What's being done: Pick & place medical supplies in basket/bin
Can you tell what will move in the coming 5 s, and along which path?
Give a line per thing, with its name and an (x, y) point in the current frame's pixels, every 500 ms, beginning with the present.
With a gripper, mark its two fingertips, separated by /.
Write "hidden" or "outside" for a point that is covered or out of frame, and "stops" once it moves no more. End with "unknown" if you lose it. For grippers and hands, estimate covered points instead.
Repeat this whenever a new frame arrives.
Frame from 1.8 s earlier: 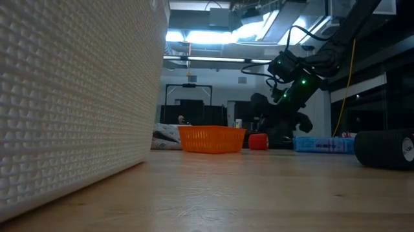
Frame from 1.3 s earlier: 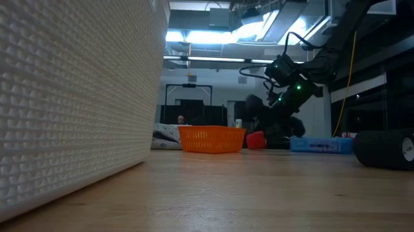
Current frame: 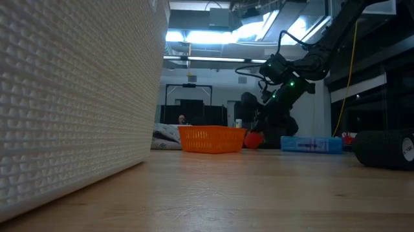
red bandage roll: (254, 140) (239, 117) (239, 84) hidden hidden hidden hidden hidden hidden hidden hidden
right gripper: (253, 133)/(263, 139) (239, 108)/(249, 115) (238, 73)/(248, 76) outside outside outside outside outside outside outside (366, 137)/(393, 142)

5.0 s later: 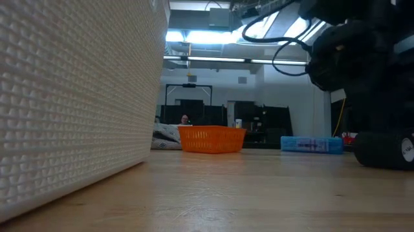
black bandage roll: (387, 150) (382, 150) (357, 150) (348, 150) (340, 150) (327, 127) (302, 69) (288, 34) hidden hidden hidden
right gripper: (366, 137)/(393, 142) (350, 129)/(378, 131) (353, 125)/(378, 129) (335, 135)/(361, 140) (327, 140)/(354, 145) (312, 120)/(340, 126) (289, 61)/(318, 70) (275, 26)/(304, 37) outside outside outside

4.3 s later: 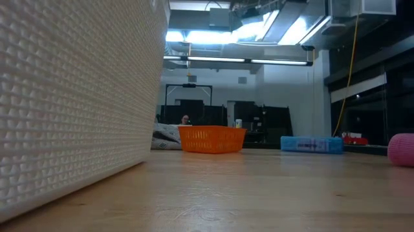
right gripper: outside outside outside outside outside outside outside outside outside (389, 124)/(410, 130) (390, 129)/(411, 138)

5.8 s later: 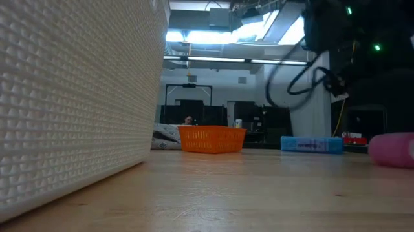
pink bandage roll: (398, 150) (368, 150) (339, 149) (310, 148) (304, 148) (299, 146) (294, 142) (295, 83) hidden hidden hidden
right gripper: (383, 128)/(409, 142) (358, 124)/(378, 141) (333, 121)/(347, 140) (309, 118)/(316, 139) (307, 121)/(312, 145) (304, 123)/(308, 147) (297, 119)/(300, 133) (299, 60)/(304, 69) outside outside outside

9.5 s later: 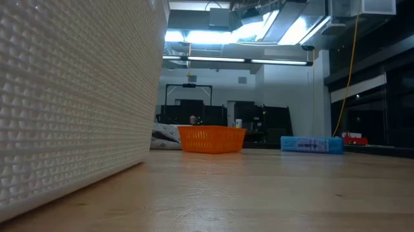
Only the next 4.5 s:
right gripper: outside outside outside outside outside (244, 48)/(246, 49) (246, 73)/(249, 74) (226, 71)/(228, 72) (213, 61)/(216, 63) (212, 60)/(215, 61)
left gripper: outside outside outside outside outside outside (161, 84)/(164, 84) (160, 102)/(163, 102) (154, 109)/(157, 109) (150, 110)/(153, 110)

